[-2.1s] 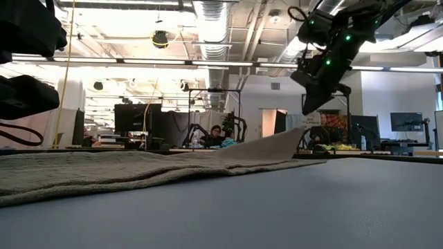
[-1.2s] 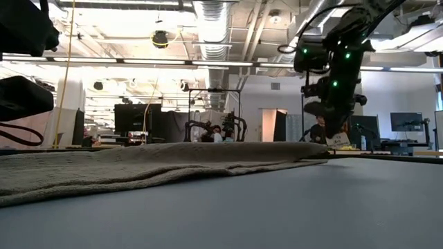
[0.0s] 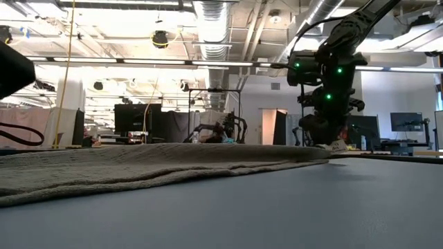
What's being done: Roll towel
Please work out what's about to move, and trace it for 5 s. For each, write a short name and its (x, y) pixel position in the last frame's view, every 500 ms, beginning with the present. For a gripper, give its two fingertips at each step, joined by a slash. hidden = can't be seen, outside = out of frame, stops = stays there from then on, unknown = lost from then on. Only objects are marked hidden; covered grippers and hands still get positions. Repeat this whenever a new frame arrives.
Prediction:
grey-brown towel: (135, 167) (135, 167) (135, 167) (133, 168) (133, 168) (133, 168) (133, 168) (133, 169) (132, 168) (127, 167) (123, 165)
right gripper: (325, 147)/(327, 147) (325, 147)/(327, 147) (325, 147)/(327, 147) (324, 147)/(327, 147) (324, 147)/(327, 147) (323, 147)/(326, 147) (320, 148)/(325, 147) (312, 151)/(324, 146) (305, 149)/(317, 144) (291, 154)/(305, 149) (288, 162)/(302, 156)

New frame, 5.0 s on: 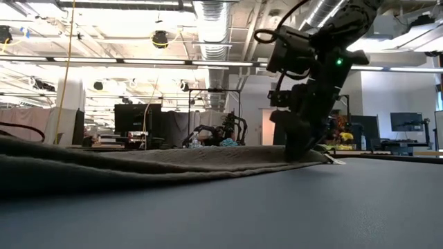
right gripper: (288, 162)/(302, 156) (288, 159)/(302, 154) (283, 163)/(297, 158) (282, 165)/(290, 163) (280, 163)/(283, 161) (276, 160)/(276, 157) (272, 156)/(269, 152) (276, 163)/(270, 158) (272, 166)/(267, 162) (275, 163)/(271, 162) (283, 159)/(280, 157)

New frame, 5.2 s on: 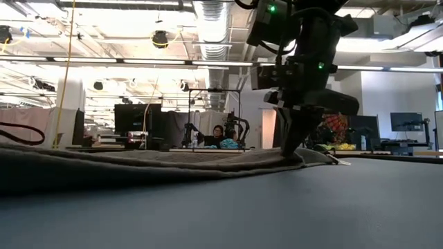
grey-brown towel: (122, 167) (125, 169) (129, 170) (132, 171) (125, 169) (130, 165) (139, 160) (148, 156) (146, 159) (144, 163) (142, 164)
right gripper: (287, 157)/(283, 156) (284, 156)/(280, 154) (276, 151)/(269, 148) (256, 153)/(259, 149) (260, 159)/(264, 157) (273, 151)/(277, 150) (287, 141)/(291, 140) (301, 131)/(305, 130) (293, 119)/(293, 116) (286, 107)/(282, 101) (185, 111)/(173, 99)

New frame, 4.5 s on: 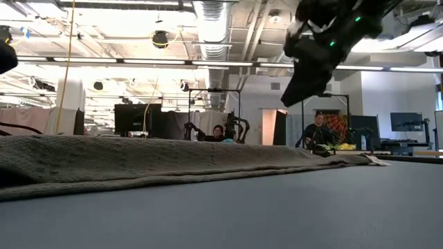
grey-brown towel: (144, 163) (142, 164) (140, 165) (139, 165) stops
right gripper: (286, 107)/(282, 101) (185, 111)/(173, 99) (78, 124)/(64, 108) (1, 143)/(7, 130) (3, 130)/(17, 124) (3, 144)/(17, 138) (0, 169)/(10, 163) (0, 180)/(3, 173) (0, 176)/(7, 169) (0, 190)/(0, 174) outside

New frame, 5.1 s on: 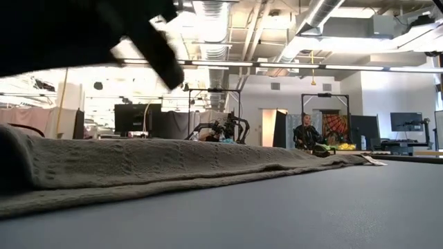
right gripper: outside (201, 133)/(194, 131) (323, 136)/(315, 135) (345, 151)/(357, 149) (355, 155)/(368, 153) (356, 158)/(361, 158) (350, 156)/(357, 156) (347, 156)/(363, 155) (348, 156)/(359, 156) stops

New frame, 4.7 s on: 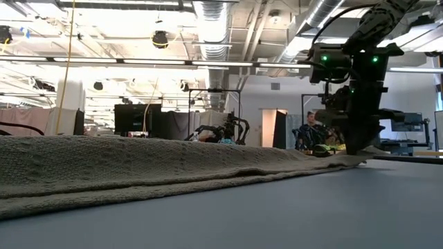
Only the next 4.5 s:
right gripper: (350, 156)/(354, 156) (349, 157)/(358, 155) (348, 158)/(361, 154) (349, 158)/(361, 154) (350, 159)/(366, 157) (355, 161)/(365, 160) (356, 157)/(361, 157) (350, 157)/(367, 156) (354, 160)/(364, 160) (355, 151)/(359, 151)

